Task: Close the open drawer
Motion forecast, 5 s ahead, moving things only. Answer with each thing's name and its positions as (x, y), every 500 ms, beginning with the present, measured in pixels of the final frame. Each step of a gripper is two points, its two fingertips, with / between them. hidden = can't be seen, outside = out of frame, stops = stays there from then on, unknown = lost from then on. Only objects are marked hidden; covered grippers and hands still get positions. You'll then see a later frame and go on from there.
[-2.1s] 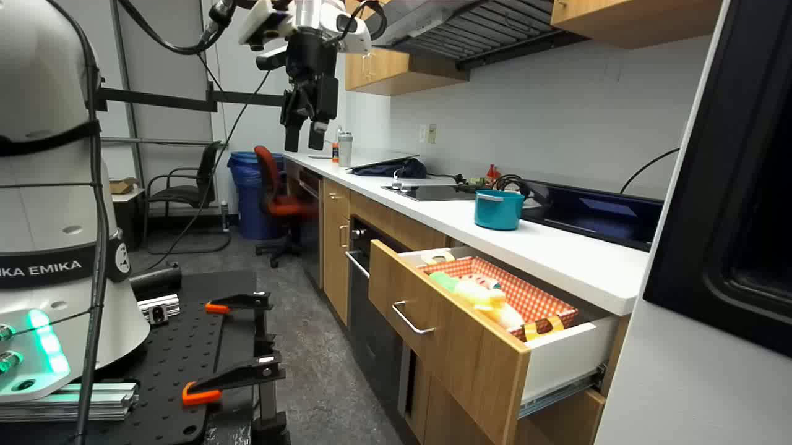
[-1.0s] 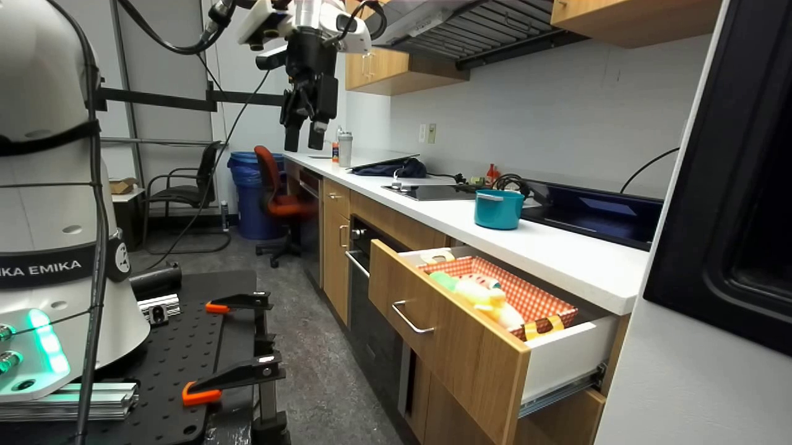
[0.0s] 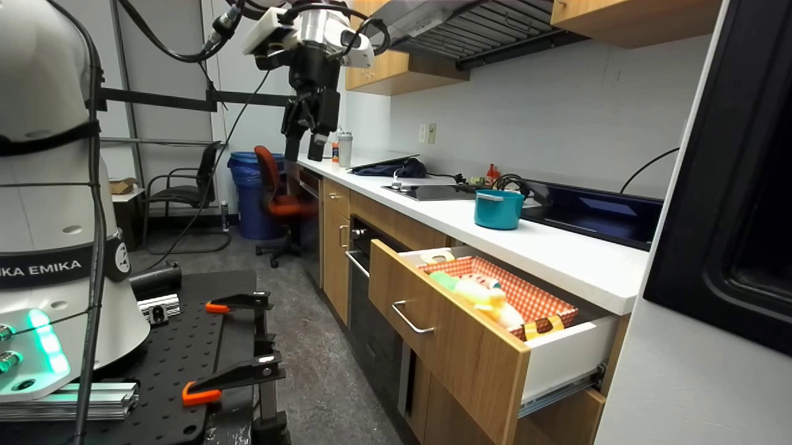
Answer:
wooden drawer with metal handle: (478, 331) (478, 331) (478, 331) (478, 331) (478, 331) (478, 331) (478, 331) (478, 331) (484, 330) (494, 327) (503, 323)
gripper: (316, 160)/(293, 161) (325, 182)/(304, 180) (336, 204)/(317, 199) (348, 228)/(331, 218) (357, 251)/(341, 238) (366, 272)/(354, 259) (375, 282)/(372, 278) (392, 285)/(392, 285) (408, 294)/(408, 294) (432, 295)/(432, 294) (454, 283)/(453, 283)

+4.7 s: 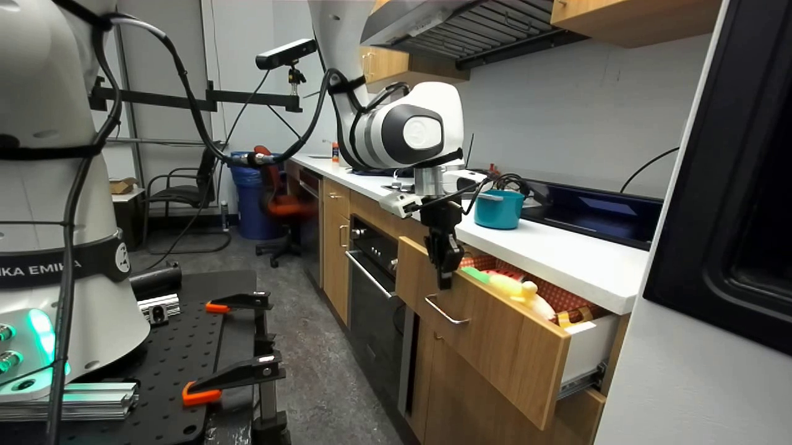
wooden drawer with metal handle: (499, 325) (506, 322) (514, 319) stops
gripper: (445, 288)/(445, 288) (460, 282)/(460, 282) (478, 280)/(477, 280) (487, 279)/(487, 279) (487, 279)/(487, 278) (473, 271)/(473, 271) (449, 254)/(449, 253) (430, 235)/(430, 235) (410, 220)/(410, 220) (391, 203)/(389, 203) (383, 187)/(373, 189)

